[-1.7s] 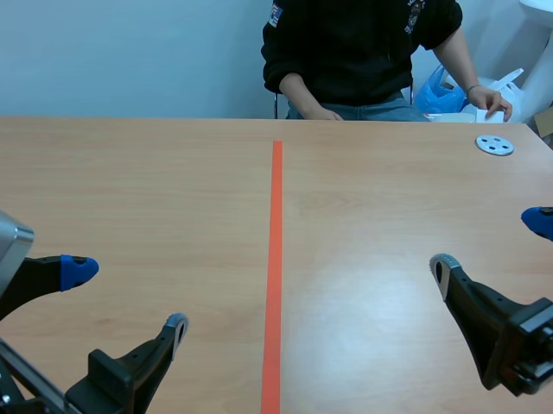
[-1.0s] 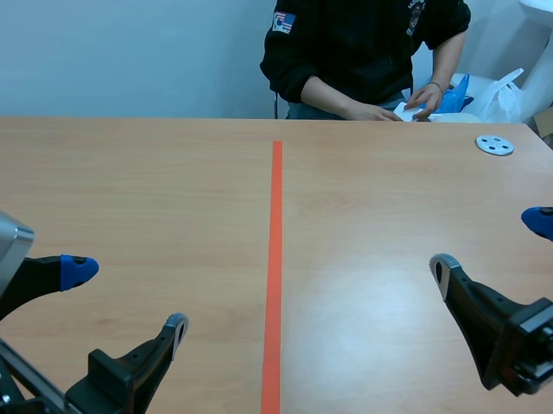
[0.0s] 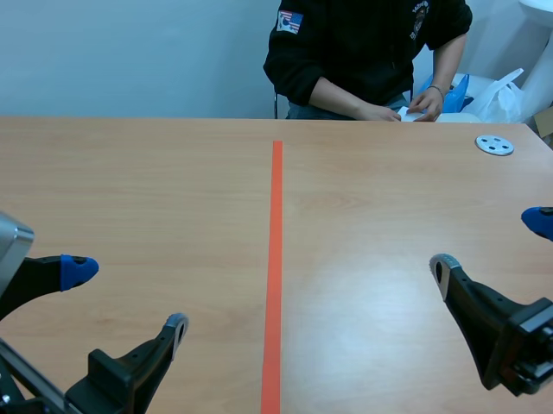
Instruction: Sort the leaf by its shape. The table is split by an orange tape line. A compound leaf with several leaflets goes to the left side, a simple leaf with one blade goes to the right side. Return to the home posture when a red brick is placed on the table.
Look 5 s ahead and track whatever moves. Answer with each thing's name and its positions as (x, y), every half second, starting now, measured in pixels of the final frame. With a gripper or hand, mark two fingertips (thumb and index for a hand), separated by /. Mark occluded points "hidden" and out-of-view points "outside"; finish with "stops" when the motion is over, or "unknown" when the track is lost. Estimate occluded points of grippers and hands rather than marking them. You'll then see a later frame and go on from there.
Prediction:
white card with ginkgo leaf: (411, 117) (350, 189) (289, 262) (276, 277) (276, 278) (276, 278) (277, 277) (279, 273) (239, 233) (132, 168) (57, 166)
white card with fern leaf: hidden hidden hidden hidden hidden hidden hidden hidden (463, 101) (502, 94) hidden
hand on the left: (401, 117)/(397, 123) (354, 180)/(322, 194) (307, 243)/(247, 265) (321, 246)/(230, 258) (326, 174)/(278, 183) (319, 124)/(309, 132) (314, 125)/(305, 134) (324, 123)/(316, 132) (329, 123)/(321, 132) (332, 122)/(325, 130) (336, 122)/(329, 130)
hand on the right: (409, 111)/(415, 121) (408, 116)/(416, 124) (408, 120)/(416, 127) (407, 121)/(416, 128) (407, 120)/(417, 127) (438, 103)/(448, 105) (457, 91)/(467, 89) (424, 106)/(431, 108) (455, 91)/(464, 91) (449, 95)/(456, 97) (386, 119)/(389, 125)
robot's left gripper: (95, 273)/(175, 317) (95, 273)/(175, 317) (95, 273)/(175, 317) (109, 275)/(185, 327) (151, 271)/(211, 320) (212, 260)/(264, 305) (253, 261)/(296, 300) (269, 281)/(275, 286) (267, 252)/(267, 252) (99, 156)/(100, 156) (51, 170)/(51, 170)
robot's right gripper: (444, 264)/(528, 222) (444, 264)/(528, 222) (444, 264)/(528, 222) (444, 263)/(528, 222) (461, 251)/(548, 209) (465, 249)/(551, 208) (466, 245)/outside stops

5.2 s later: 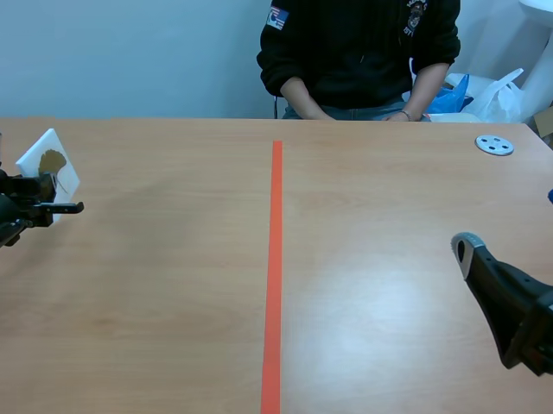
white card with ginkgo leaf: (48, 176) (51, 200) (63, 214) stops
white card with fern leaf: hidden hidden hidden hidden hidden hidden hidden (345, 93) (292, 210) (270, 257) (270, 257)
hand on the left: (337, 122)/(330, 131) (337, 123)/(330, 131) (337, 123)/(330, 131) (337, 123)/(330, 131) (337, 123)/(330, 131) (337, 123)/(330, 131) (340, 115)/(334, 123) (342, 101)/(335, 110) (305, 196)/(270, 214) (315, 208)/(263, 218) (325, 148)/(297, 153)
hand on the right: (385, 120)/(390, 126) (387, 121)/(391, 127) (387, 121)/(391, 127) (387, 121)/(391, 127) (387, 121)/(391, 127) (386, 121)/(391, 127) (392, 121)/(397, 128) (413, 124)/(420, 132) outside outside outside
robot's left gripper: (43, 178)/(44, 178) (47, 207)/(47, 207) (52, 214)/(62, 213) (38, 183)/(80, 185) (70, 187)/(119, 219) (111, 231)/(172, 277) (115, 242)/(182, 278) stops
robot's right gripper: (467, 242)/outside (467, 240)/outside (467, 240)/outside (467, 241)/outside (467, 241)/outside (464, 249)/(551, 201) (464, 246)/(551, 198) (463, 247)/(551, 199) (463, 247)/(551, 199) (463, 247)/(551, 199) (456, 255)/(534, 208)

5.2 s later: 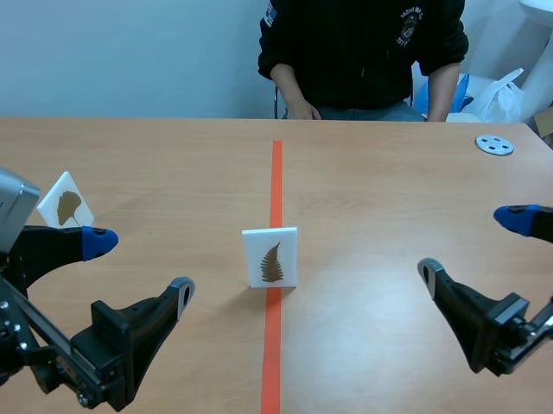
white card with fern leaf: (270, 257) (270, 257) (270, 257) (270, 257) (268, 259) (277, 252) (337, 219) (467, 190) (509, 194) (501, 210) (492, 220)
white card with small round leaf: hidden hidden hidden hidden hidden hidden hidden (446, 121) hidden hidden (356, 121)
hand on the left: (321, 119)/(311, 126) (314, 122)/(303, 131) (317, 122)/(308, 132) (321, 118)/(313, 125) (322, 117)/(315, 125) (324, 119)/(315, 127) (325, 122)/(316, 130) (326, 122)/(317, 130) (353, 120)/(347, 127) (365, 108)/(361, 118) (353, 124)/(343, 135)
hand on the right: outside (444, 121)/(456, 124) outside (416, 103)/(423, 105) outside outside (428, 114)/(436, 115) (444, 113)/(450, 119) (401, 117)/(406, 122) (407, 123)/(413, 128) (421, 126)/(426, 133)
robot's right gripper: (431, 267)/(500, 220) (347, 280)/(402, 233) (271, 274)/(325, 231) (248, 270)/(293, 235) (263, 261)/(281, 247) (270, 251)/(274, 248) (346, 206)/(349, 204) (494, 182)/(498, 181) (519, 190)/(523, 190) (507, 203)/(511, 204) (485, 197)/(527, 200)

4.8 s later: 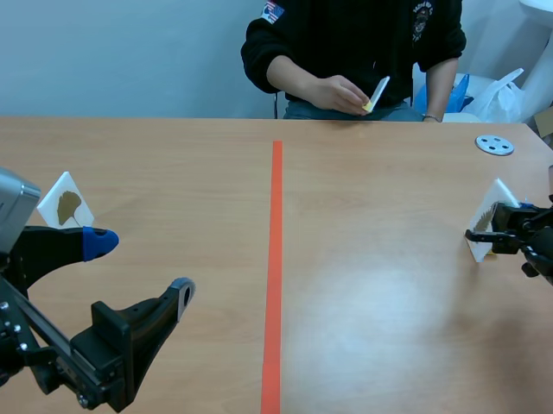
white card with small round leaf: (377, 95) (324, 160) (271, 226) (271, 257) (272, 264) (272, 264) (272, 264) (272, 264) (274, 265) (276, 254) (235, 238)
white card with oval leaflet sprig: hidden hidden hidden hidden hidden hidden hidden hidden hidden (495, 81) (494, 98)
hand on the left: (368, 100)/(366, 112) (331, 160)/(307, 169) (294, 219)/(248, 226) (292, 243)/(244, 255) (317, 179)/(265, 187) (324, 136)/(286, 144) (313, 122)/(302, 132) (317, 122)/(308, 131) (325, 117)/(318, 124) (328, 120)/(320, 128) (328, 121)/(319, 129)
hand on the right: (421, 126)/(426, 133) outside outside outside outside outside (438, 121)/(449, 124) outside (426, 116)/(435, 120) (471, 88)/(479, 87) (488, 94)/(497, 93)
robot's left gripper: (115, 244)/(182, 281) (115, 244)/(182, 281) (115, 244)/(182, 281) (115, 247)/(179, 292) (116, 254)/(178, 303) (152, 271)/(200, 318) (209, 263)/(251, 307) (246, 253)/(286, 294) (269, 260)/(285, 276) (275, 265)/(275, 266) (232, 219)/(232, 220)
robot's right gripper: (497, 205)/(511, 205) (493, 171)/outside (446, 184)/(524, 150) (420, 276)/(493, 227) (432, 281)/(506, 229) stops

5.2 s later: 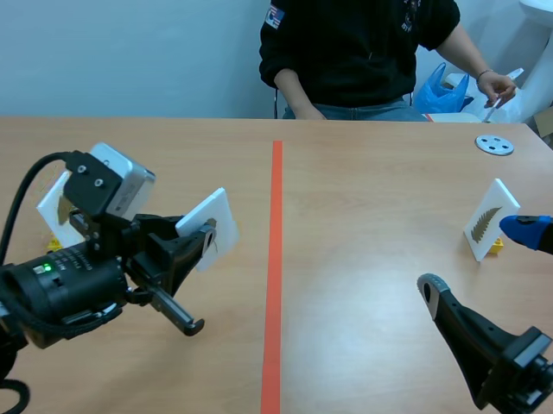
white card with small round leaf: (207, 229) (124, 220) (79, 239) (46, 262) (29, 270) (27, 273) (27, 273) (28, 273) (28, 273) hidden (28, 273)
white card with oval leaflet sprig: (493, 109) hidden hidden hidden hidden hidden hidden (372, 117) (279, 225) (274, 255) (271, 255)
hand on the left: (327, 121)/(318, 129) (327, 121)/(318, 129) (327, 121)/(319, 129) (351, 122)/(343, 130) (370, 122)/(362, 131) (376, 122)/(369, 130) (381, 120)/(375, 126) (373, 124)/(359, 134) (302, 220)/(253, 235) (301, 221)/(252, 239) (326, 150)/(279, 161)
hand on the right: (487, 105)/(498, 106) (430, 120)/(438, 124) (412, 122)/(420, 129) (415, 122)/(422, 129) (414, 122)/(422, 129) (415, 122)/(422, 129) (417, 122)/(423, 129) (421, 122)/(426, 129) outside outside outside
robot's left gripper: (207, 229)/(207, 229) (124, 221)/(125, 221) (77, 236)/(78, 236) (40, 250)/(40, 250) (22, 270)/(24, 269) outside/(50, 239) outside/(76, 184) (60, 233)/(127, 268) (110, 268)/(173, 319) (114, 280)/(177, 331) (114, 279)/(177, 330)

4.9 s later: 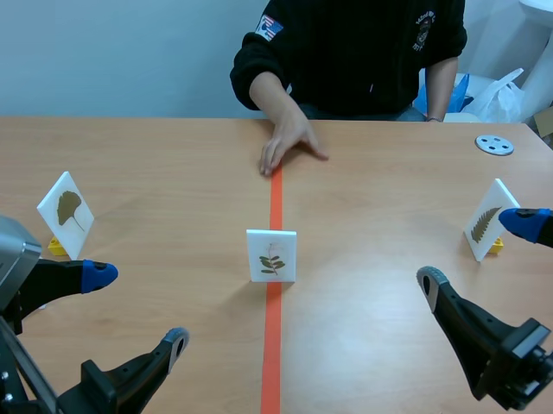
white card with oval leaflet sprig: (271, 255) (271, 255) (271, 255) (271, 255) (271, 255) (271, 255) (271, 255) (298, 243) (367, 215) (436, 188) (498, 218)
hand on the left: (327, 158)/(271, 169) (319, 119)/(309, 128) (316, 121)/(307, 130) (315, 121)/(306, 130) (315, 121)/(306, 130) (315, 121)/(306, 130) (315, 121)/(306, 130) (317, 121)/(307, 130) (320, 121)/(311, 130) (324, 121)/(315, 130) (330, 119)/(322, 128)
robot's right gripper: (431, 273)/(506, 222) (432, 260)/(505, 211) (365, 280)/(419, 229) (294, 266)/(345, 225) (255, 264)/(308, 229) (244, 275)/(285, 245) (271, 267)/(291, 250) (277, 261)/(281, 258) (311, 205)/(314, 203) (424, 201)/(427, 199) (504, 232)/(508, 231)

